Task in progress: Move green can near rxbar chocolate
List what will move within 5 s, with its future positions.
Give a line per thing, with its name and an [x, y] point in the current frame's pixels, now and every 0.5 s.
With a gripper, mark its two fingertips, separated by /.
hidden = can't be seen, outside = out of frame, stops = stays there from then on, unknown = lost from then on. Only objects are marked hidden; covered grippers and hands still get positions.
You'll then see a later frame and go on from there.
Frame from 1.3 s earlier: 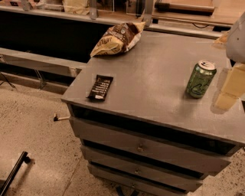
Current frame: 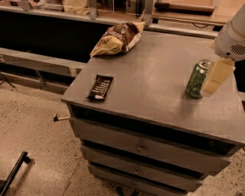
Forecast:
green soda can: [201, 79] [201, 79] [200, 83] [200, 83] [199, 81] [189, 70] [165, 65] [143, 67] [128, 67] [120, 68] [118, 68]
robot gripper: [204, 95]/[207, 52] [202, 91]/[204, 56] [201, 84]/[202, 66] [201, 83]/[202, 66] [201, 80]/[202, 63] [193, 69]/[192, 51] [167, 65]/[165, 47] [144, 66]/[143, 48] [128, 65]/[127, 48] [120, 66]/[120, 49] [118, 66]/[119, 51]

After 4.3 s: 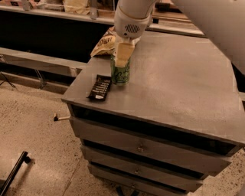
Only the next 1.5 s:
robot gripper: [120, 66]/[120, 49] [119, 66]/[119, 50] [119, 72]/[120, 46] [120, 78]/[121, 42]

